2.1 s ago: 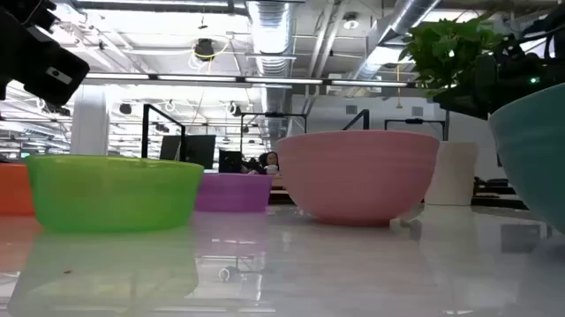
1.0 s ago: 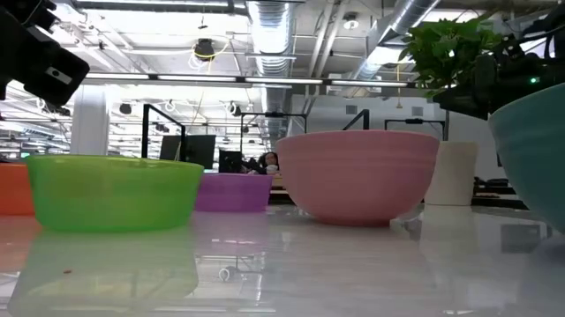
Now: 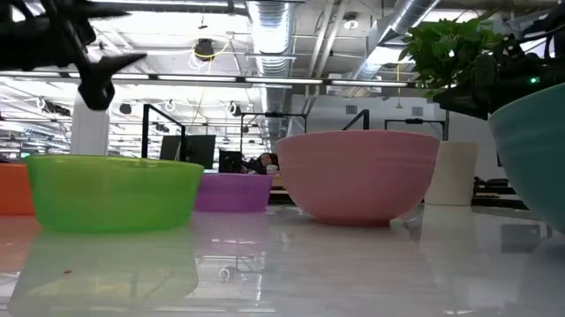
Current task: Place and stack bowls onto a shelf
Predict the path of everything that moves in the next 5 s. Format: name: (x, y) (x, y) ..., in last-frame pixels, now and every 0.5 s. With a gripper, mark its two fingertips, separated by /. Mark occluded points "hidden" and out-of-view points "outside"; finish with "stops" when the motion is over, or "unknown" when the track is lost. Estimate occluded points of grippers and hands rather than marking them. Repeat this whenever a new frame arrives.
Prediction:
robot's left gripper: (147, 52)/(133, 15) outside outside (258, 5)/outside (237, 121)/(251, 111) (227, 169)/(236, 171) (228, 172)/(234, 174) (230, 173)/(232, 173) (252, 122)/(252, 122) (242, 84)/(242, 84) (226, 150)/(231, 147)
robot's right gripper: (436, 116)/(442, 123) (436, 117)/(442, 124) (436, 93)/(435, 111) (442, 97)/(439, 122) stops

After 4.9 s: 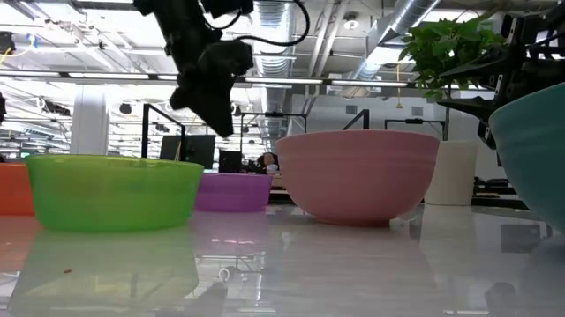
purple bowl: (231, 192) (231, 192) (228, 191) (227, 192) (227, 192) (227, 192) (232, 175) (245, 142) (213, 146) (188, 155) (185, 163)
robot's left gripper: (227, 139)/(230, 137) (220, 172)/(230, 171) (211, 186)/(214, 186) (224, 148)/(229, 148) (185, 175)/(197, 179) (200, 182)/(204, 182) (211, 167)/(211, 167) (226, 126)/(226, 126) (207, 135)/(207, 135) (204, 138)/(204, 138) (207, 158)/(207, 158)
robot's right gripper: (443, 101)/(439, 126) (441, 105)/(439, 129) (440, 109)/(438, 133) (440, 109)/(438, 133) (439, 108)/(438, 133) (439, 108)/(438, 133) (439, 109)/(438, 133) (439, 109)/(438, 133) (440, 109)/(438, 133) (436, 111)/(435, 134) (434, 113)/(434, 136)

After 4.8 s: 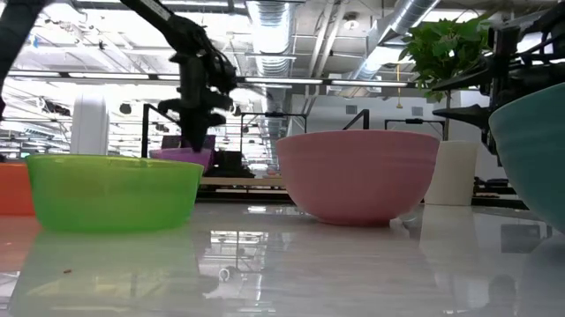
purple bowl: (181, 162) (191, 164) (200, 165) stops
orange bowl: (37, 189) (37, 189) (37, 189) (37, 189) (37, 189) (37, 189) (37, 189) (37, 189) (65, 188) (131, 146) (196, 102)
robot's left gripper: (198, 154)/(198, 154) (213, 152)/(213, 152) (217, 152)/(213, 151) (233, 62)/(232, 55) outside (112, 111)/(107, 101) (110, 160)/(102, 155) (115, 175)/(96, 170) (98, 197)/(92, 197) (138, 147)/(138, 147) (209, 86)/(209, 86)

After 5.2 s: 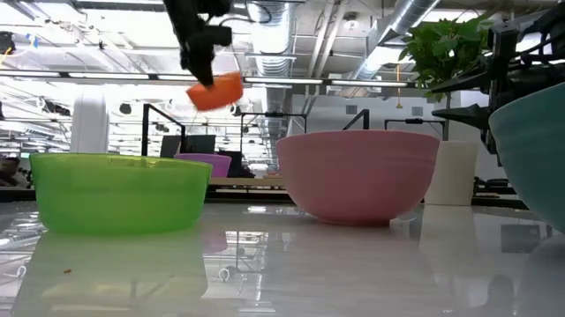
orange bowl: (215, 92) (208, 135) (201, 149) (200, 151) (200, 151) (200, 151) (200, 151) (200, 151) (200, 153) (200, 162) (200, 162)
robot's left gripper: (214, 93)/(214, 93) (207, 143)/(207, 143) (205, 146)/(205, 146) (214, 135)/(212, 134) (221, 118)/(221, 118) (216, 138)/(216, 138) (215, 128)/(215, 128) (215, 140)/(215, 140) (213, 136)/(213, 136) (212, 141)/(212, 141) (218, 74)/(218, 74)

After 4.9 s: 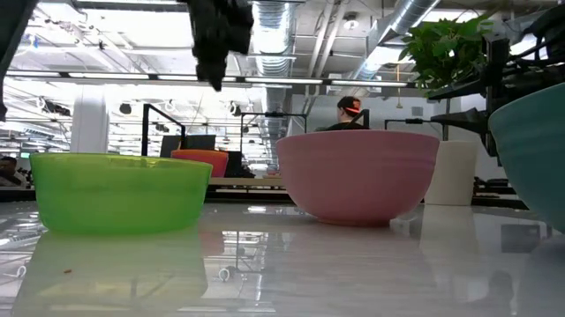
green bowl: (120, 194) (120, 194) (120, 194) (120, 194) (120, 193) (143, 182) (188, 109) (207, 82) (206, 103) (204, 122) (201, 139)
robot's left gripper: (219, 90)/(219, 90) (194, 12)/(193, 10) (159, 33)/(145, 8) (152, 151)/(140, 140) (148, 184)/(141, 179) (150, 182)/(150, 181) (188, 115)/(188, 115) (224, 62)/(224, 62) (213, 88)/(213, 88) (209, 126)/(209, 126) (205, 138)/(205, 138)

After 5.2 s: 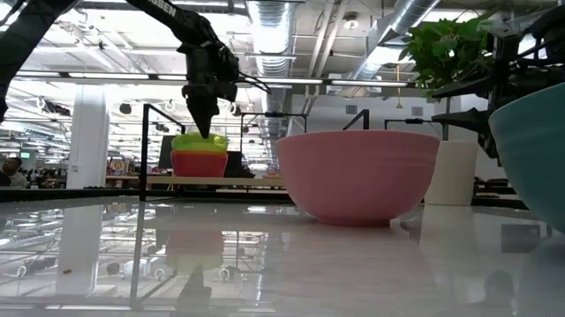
green bowl: (200, 146) (200, 146) (200, 146) (198, 154) stops
robot's left gripper: (206, 138)/(205, 138) (213, 121)/(212, 118) (214, 125)/(214, 125) (211, 141)/(211, 141) (216, 95)/(216, 95) outside outside outside outside outside outside

